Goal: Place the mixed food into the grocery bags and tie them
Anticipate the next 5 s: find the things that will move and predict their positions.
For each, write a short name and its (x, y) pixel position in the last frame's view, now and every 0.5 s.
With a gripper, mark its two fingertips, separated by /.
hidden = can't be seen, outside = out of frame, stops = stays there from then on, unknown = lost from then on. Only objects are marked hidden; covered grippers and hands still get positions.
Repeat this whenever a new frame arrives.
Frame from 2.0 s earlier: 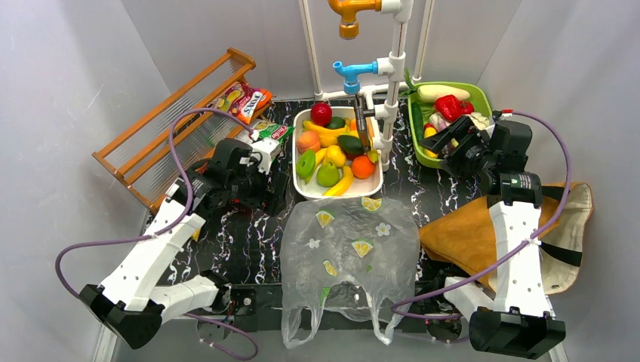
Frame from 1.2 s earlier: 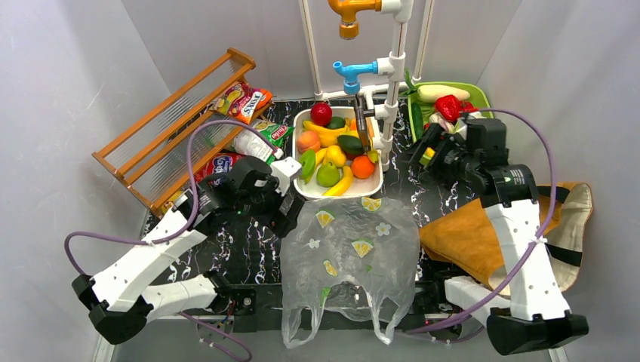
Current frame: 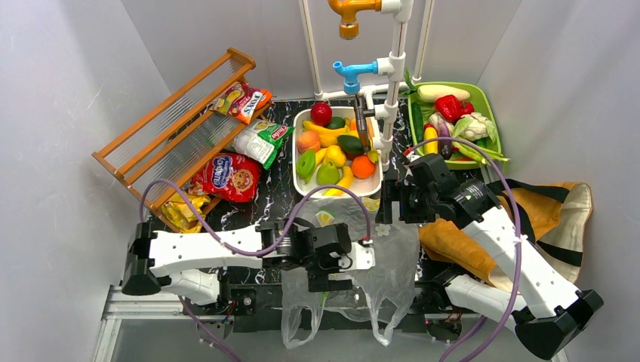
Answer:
clear plastic bag with lemon print: (349, 262) (349, 262) (349, 262) (348, 258) (347, 254) (337, 247) (327, 241) (331, 239) (335, 235) (348, 229) (371, 221)
robot's left gripper: (326, 243)/(328, 280) (343, 251)/(344, 288) (340, 254)/(337, 289) (332, 260)/(331, 264) (342, 230)/(342, 232) (328, 204)/(329, 206) (327, 189)/(328, 191) (330, 185)/(331, 187) (317, 161)/(334, 190) (288, 164)/(311, 193) (285, 161)/(308, 188)
robot's right gripper: (377, 219)/(405, 218) (379, 222)/(407, 223) (380, 227)/(408, 228) (380, 227)/(408, 228) (374, 208)/(401, 207) (358, 197)/(381, 193) (341, 197)/(358, 192) (330, 199)/(342, 195) (350, 185)/(350, 185) (365, 182)/(365, 182) (382, 201)/(382, 201)

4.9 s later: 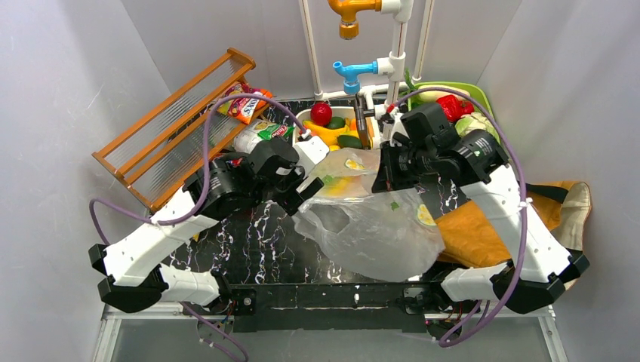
clear plastic bag with lemon print: (367, 217) (384, 232) (374, 231) (370, 234) (375, 239) (376, 242) (377, 243) (377, 246) (376, 247) (370, 237) (352, 229)
green starfruit: hidden hidden (306, 165) (306, 165) (306, 165) (306, 165) (305, 166) (302, 169) (300, 161) (285, 153) (266, 176)
robot's left gripper: (278, 167)/(302, 193) (289, 150)/(316, 178) (257, 135)/(294, 148) (268, 141)/(302, 147) (287, 147)/(316, 152) (297, 150)/(324, 154) (298, 157)/(321, 161) (296, 160)/(310, 163) (294, 149)/(308, 151) (268, 143)/(286, 143) (263, 154)/(279, 156)
robot's right gripper: (374, 189)/(374, 189) (383, 208)/(383, 208) (372, 202)/(372, 202) (380, 223)/(380, 223) (386, 231)/(386, 231) (389, 233)/(389, 233) (395, 233)/(395, 233) (401, 236)/(401, 236) (394, 237)/(394, 237) (376, 214)/(376, 214) (357, 200)/(357, 200)

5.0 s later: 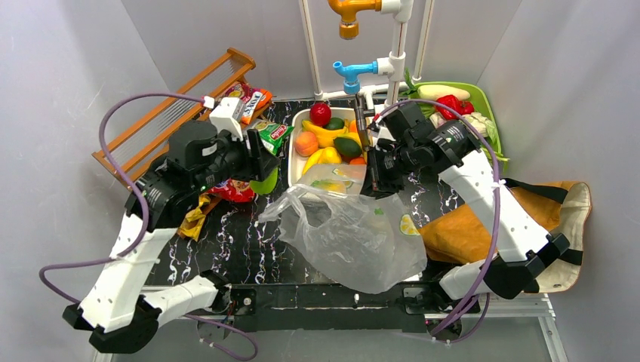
clear plastic bag with lemon print: (350, 228) (341, 228) (337, 219) (335, 216) (335, 218) (335, 220) (332, 218) (331, 223) (332, 231) (333, 238) (332, 238)
green starfruit: (264, 178) (297, 156) (301, 173) (306, 189) (313, 196) (319, 195) (336, 229) (338, 240) (331, 245) stops
robot's left gripper: (261, 156)/(278, 158) (292, 137)/(306, 139) (307, 145)/(320, 150) (307, 166)/(318, 171) (315, 176)/(325, 182) (326, 177)/(335, 183) (323, 170)/(341, 180) (320, 171)/(340, 180) (328, 189)/(334, 194) (319, 202)/(345, 221) (312, 182)/(334, 198)
robot's right gripper: (360, 200)/(360, 200) (349, 197)/(349, 197) (338, 185)/(338, 185) (336, 180)/(336, 180) (338, 180)/(338, 180) (338, 181)/(338, 181) (336, 181)/(336, 181) (337, 179)/(337, 179) (350, 197)/(350, 197) (346, 207)/(346, 207) (343, 203)/(343, 203)

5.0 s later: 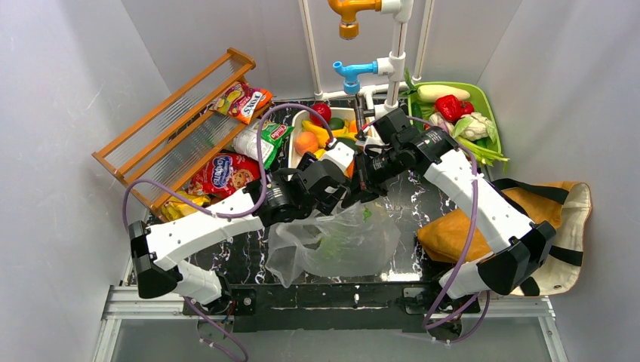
clear plastic bag with lemon print: (332, 238) (333, 239) (332, 239) (332, 237) (336, 230) (338, 228) (336, 228) (325, 241) (314, 255) stops
robot's left gripper: (308, 179)/(329, 193) (312, 179)/(321, 186) (313, 195)/(315, 197) (294, 209)/(295, 212) (243, 206)/(247, 214) (239, 166)/(257, 182) (241, 153)/(275, 173) (252, 138)/(290, 153) (275, 138)/(311, 150) (262, 160)/(297, 167) (223, 176)/(260, 171)
robot's right gripper: (343, 205)/(343, 205) (344, 208)/(344, 208) (348, 214)/(348, 214) (355, 220)/(355, 220) (367, 225)/(367, 225) (365, 224)/(365, 224) (361, 224)/(361, 224) (358, 225)/(360, 225) (351, 217)/(367, 214) (338, 245)/(360, 235) (309, 258)/(337, 245)

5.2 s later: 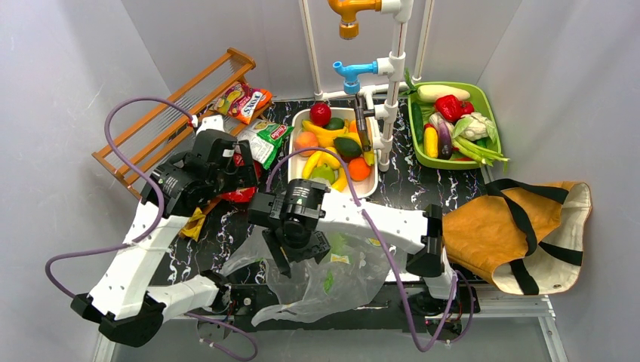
clear plastic bag with lemon print: (314, 257) (322, 253) (331, 251) (339, 250) (346, 250) (351, 251) (353, 251) (351, 251) (349, 249) (346, 246) (343, 244)
green starfruit: (335, 246) (334, 251) (339, 253) (346, 254) (353, 254) (357, 254) stops
yellow pear: (330, 158) (330, 158) (330, 158) (330, 158) (330, 159) (332, 160) (331, 159) (322, 158) (307, 163) (292, 168) (296, 211)
robot's left gripper: (214, 181)/(251, 174) (233, 172)/(269, 171) (270, 157)/(302, 156) (299, 150)/(326, 149) (313, 157)/(337, 155) (320, 158)/(341, 156) (323, 158)/(337, 156) (304, 138)/(319, 135) (278, 146)/(295, 144) (285, 174)/(298, 179) (290, 212)/(299, 218)
robot's right gripper: (291, 274)/(316, 261) (322, 255)/(322, 255) (350, 248)/(350, 248) (365, 250)/(365, 250) (374, 251)/(374, 251) (381, 253)/(381, 253) (381, 253)/(381, 253) (369, 246)/(369, 246) (358, 241)/(358, 241) (349, 234)/(349, 234) (342, 230)/(342, 230)

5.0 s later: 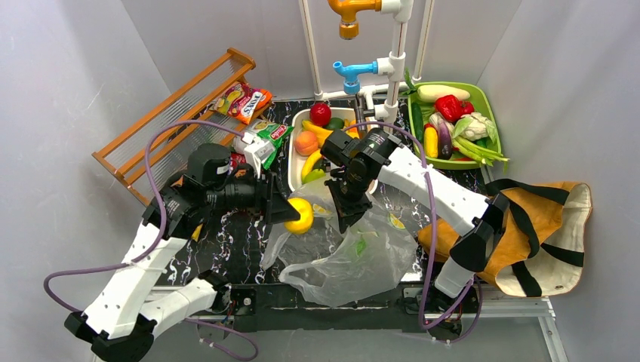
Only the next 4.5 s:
clear plastic bag with lemon print: (343, 244) (342, 243) (342, 243) (343, 243) (342, 242) (340, 241) (338, 240) (302, 239) (284, 244) (292, 233)
green starfruit: (358, 250) (358, 250) (358, 250) (356, 249) (354, 248) (352, 246) (349, 245) (302, 241) (283, 252) (291, 245)
yellow pear: (297, 215) (305, 230) (312, 250) (350, 268) (355, 270) (355, 269) (354, 268) (326, 258) (307, 267) (306, 263)
robot's left gripper: (290, 208)/(299, 214) (299, 222)/(308, 227) (299, 217)/(318, 224) (292, 201)/(311, 215) (285, 215)/(304, 230) (305, 225)/(306, 226) (292, 214)/(293, 215) (272, 218)/(274, 219) (300, 184)/(301, 184) (298, 172)/(300, 172)
robot's right gripper: (342, 230)/(342, 230) (340, 228)/(340, 228) (340, 228)/(340, 228) (342, 229)/(342, 229) (344, 230)/(344, 230) (346, 230)/(346, 230) (328, 216)/(328, 216) (298, 207)/(319, 201) (328, 207)/(357, 205) (308, 220)/(338, 218)

